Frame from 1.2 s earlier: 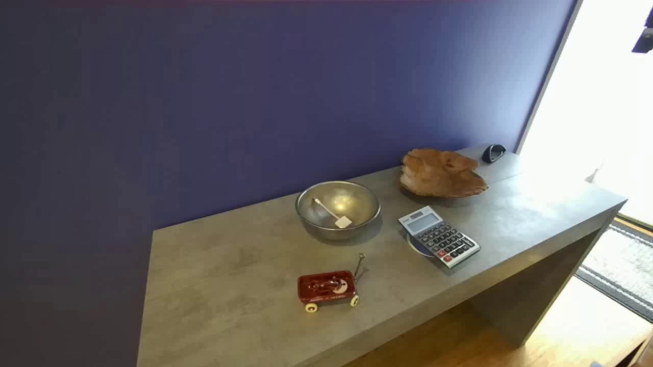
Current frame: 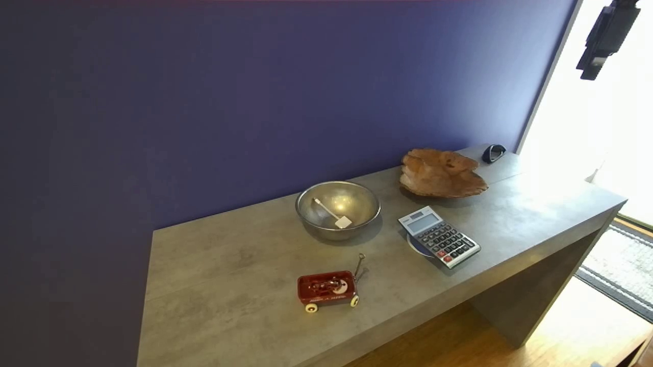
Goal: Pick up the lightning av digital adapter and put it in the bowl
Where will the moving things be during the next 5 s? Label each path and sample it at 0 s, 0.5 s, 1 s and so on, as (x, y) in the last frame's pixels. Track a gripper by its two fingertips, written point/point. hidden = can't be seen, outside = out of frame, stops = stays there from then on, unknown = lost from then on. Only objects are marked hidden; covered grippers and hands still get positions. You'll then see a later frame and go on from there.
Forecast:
white lightning adapter: (335, 215) (335, 215) (335, 215) (335, 215) (335, 215) (335, 215) (335, 215) (335, 215) (335, 215) (332, 201) (327, 171)
gripper: (581, 69)/(585, 78) (504, 105)/(515, 123) (441, 136)/(441, 153) (416, 137)/(403, 151) (366, 170)/(349, 191) (352, 181)/(334, 203) (351, 192)/(335, 211) (342, 194)/(327, 209) (335, 200)/(324, 212) (329, 215)/(327, 217) (318, 196)/(317, 197)

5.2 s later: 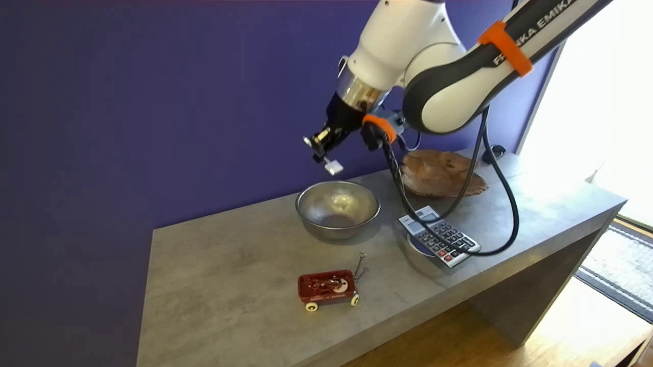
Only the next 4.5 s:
white lightning adapter: (325, 159) (361, 121) (399, 100) (433, 111) (447, 129) (450, 145) (452, 159) (441, 163) (435, 166) (435, 166)
gripper: (318, 159)/(316, 160) (369, 93)/(368, 93) (387, 100)/(385, 100) (437, 113)/(436, 114) (443, 128)/(442, 128) (454, 152)/(453, 153) (446, 161)/(445, 161) (437, 156)/(435, 157) (443, 150)/(435, 155) (459, 133)/(451, 146)

